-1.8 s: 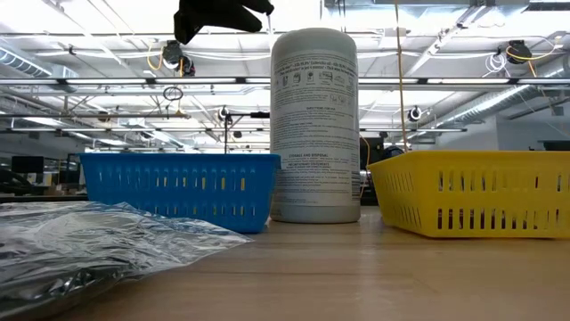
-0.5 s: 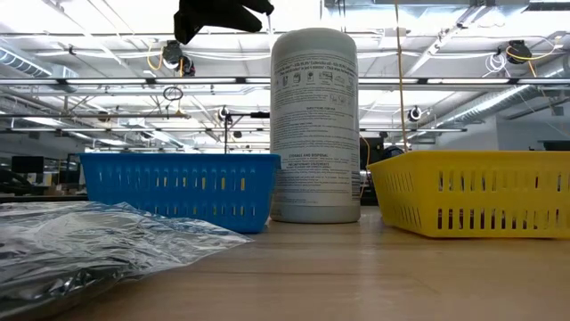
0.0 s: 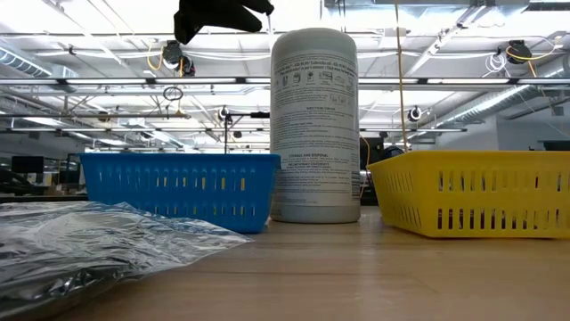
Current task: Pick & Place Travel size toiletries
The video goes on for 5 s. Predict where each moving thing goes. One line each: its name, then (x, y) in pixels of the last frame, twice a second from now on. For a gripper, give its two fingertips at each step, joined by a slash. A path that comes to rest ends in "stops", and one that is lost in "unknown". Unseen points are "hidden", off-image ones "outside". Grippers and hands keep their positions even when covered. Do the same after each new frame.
robot's left gripper: (263, 26)/(269, 9) (263, 26)/(269, 9) (263, 27)/(269, 9) (267, 21)/(273, 3) outside outside outside outside outside outside outside

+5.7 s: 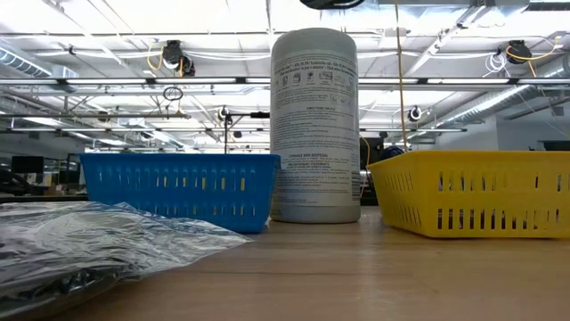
black oval brush in clear wrapper: (331, 1) hidden hidden hidden hidden (224, 28) (220, 76) (216, 125) (200, 179) (191, 209) (192, 214)
robot's left gripper: outside outside outside outside outside (206, 4)/(206, 4) (210, 78)/(210, 78) (214, 101)/(214, 99) (200, 115)/(201, 107) (192, 72)/(196, 55) (124, 57)/(108, 12)

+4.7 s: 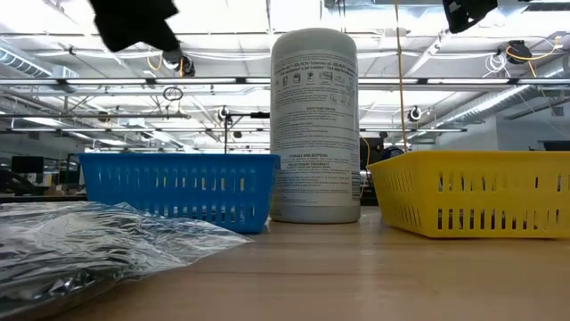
black oval brush in clear wrapper: (80, 250) (80, 250) (80, 250) (90, 259) (100, 269) (102, 270) (104, 271) (118, 266) (130, 228) (146, 134) (186, 100)
robot's left gripper: (178, 48)/(173, 17) (94, 110)/(82, 74) (76, 160)/(75, 138) (46, 220)/(41, 203) (42, 200)/(37, 194) (57, 206)/(54, 201) (54, 213)/(40, 182) outside (27, 194)/(26, 194) (156, 37)/(156, 37) (180, 47)/(180, 47)

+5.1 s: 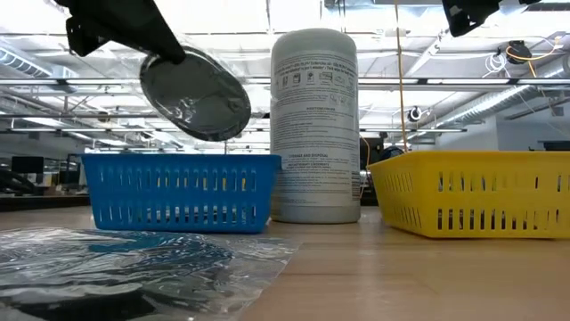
black oval brush in clear wrapper: (194, 93) (203, 100) (210, 163) (200, 179) (189, 194) (183, 203) stops
black oval brush in clear wrapper: (126, 276) (126, 276) (126, 276) (126, 276) (126, 276) (126, 276) (126, 276) (126, 276) (131, 276) (139, 276) (151, 215)
robot's left gripper: (181, 55)/(181, 55) (189, 67)/(189, 67) (198, 130)/(198, 130) (196, 131)/(201, 124) (195, 77)/(201, 57) (143, 54)/(140, 15) (16, 112)/(17, 57) outside outside outside (37, 257)/(37, 255)

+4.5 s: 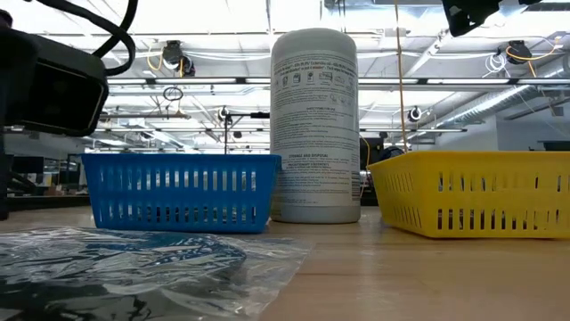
black oval brush in clear wrapper: (139, 276) (151, 215) (164, 153) (176, 91) (193, 61) (206, 105) (210, 112) (201, 122) (188, 138) (180, 175) (178, 195)
robot's left gripper: outside (37, 257)/(37, 255) (98, 160)/(98, 160) outside outside (204, 43)/(204, 43) (204, 48)/(204, 48) (196, 64)/(198, 59) (177, 98)/(185, 82) (184, 105)/(195, 91) (192, 108)/(204, 97)
robot's right gripper: outside outside outside outside outside outside outside outside outside outside outside/(556, 20)

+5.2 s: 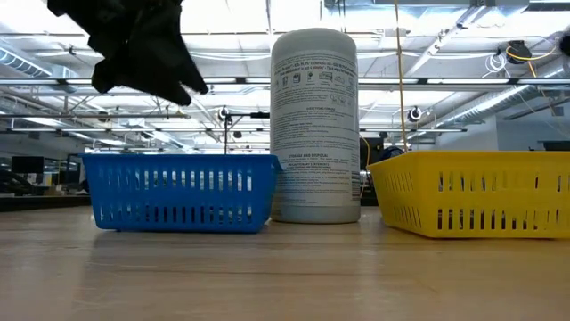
robot's left gripper: (193, 104)/(205, 91) (228, 13)/outside (227, 11)/outside (226, 14)/outside (226, 15)/outside (225, 17)/outside (223, 21)/outside (223, 21)/outside outside outside outside

